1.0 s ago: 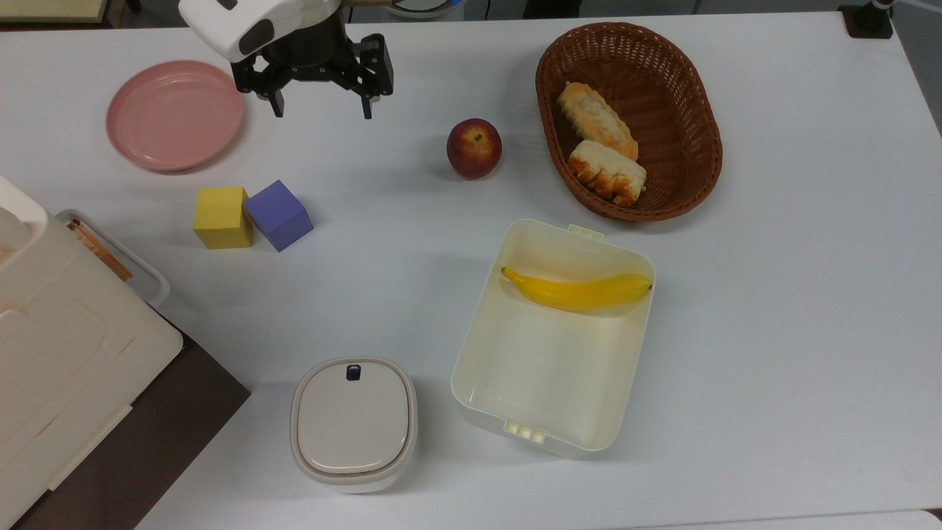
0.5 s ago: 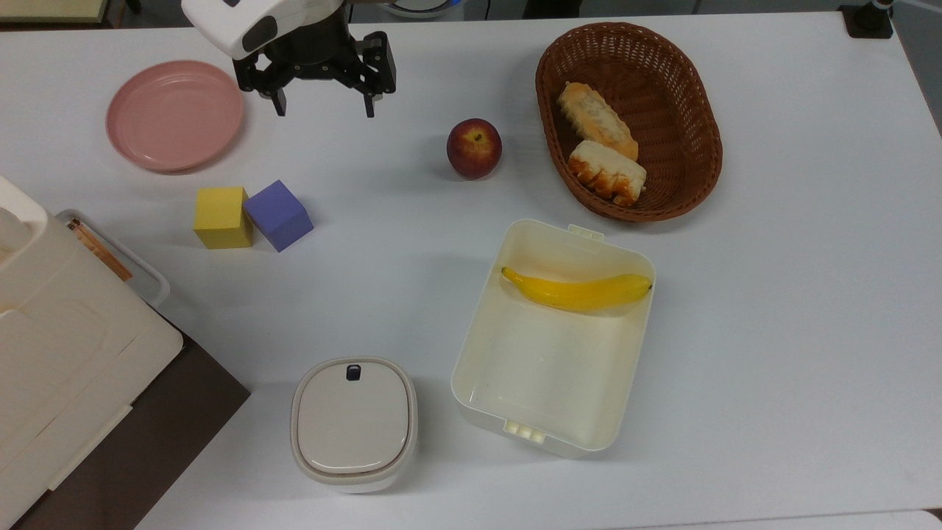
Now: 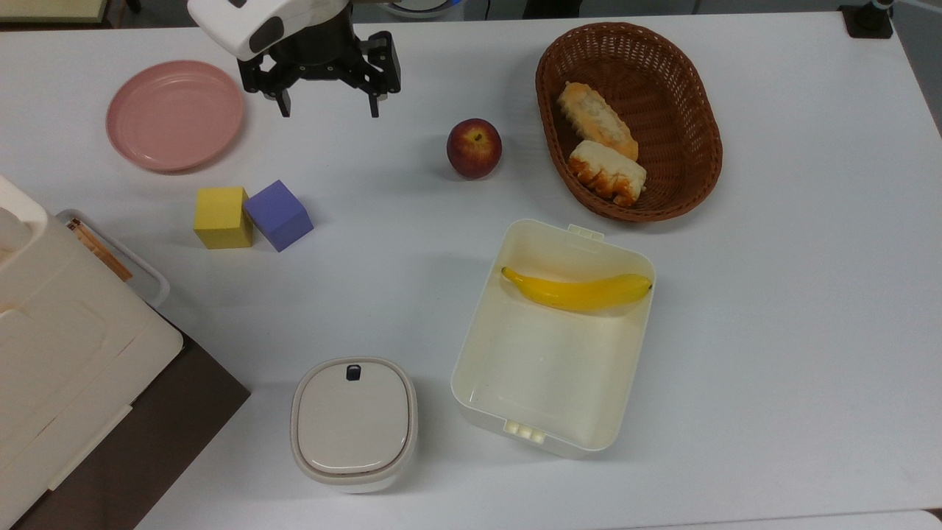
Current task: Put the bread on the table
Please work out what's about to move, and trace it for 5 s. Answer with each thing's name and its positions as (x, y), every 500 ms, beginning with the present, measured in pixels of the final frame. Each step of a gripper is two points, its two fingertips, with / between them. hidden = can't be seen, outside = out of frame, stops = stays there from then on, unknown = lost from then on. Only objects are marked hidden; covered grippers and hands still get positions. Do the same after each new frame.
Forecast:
ridged bread with browned top: (606, 172) (606, 172) (606, 172) (606, 172) (606, 172) (606, 172) (608, 170) (609, 162) (599, 128) (500, 103) (379, 136)
black two-finger robot gripper: (286, 116)/(375, 116) (341, 124)/(429, 113) (463, 116)/(539, 92) (526, 101)/(583, 68) (549, 132)/(590, 93) (572, 166)/(603, 125) (588, 161)/(610, 131) (598, 146)/(613, 126) (584, 106)/(603, 91) (479, 78)/(504, 72) (359, 78)/(394, 73)

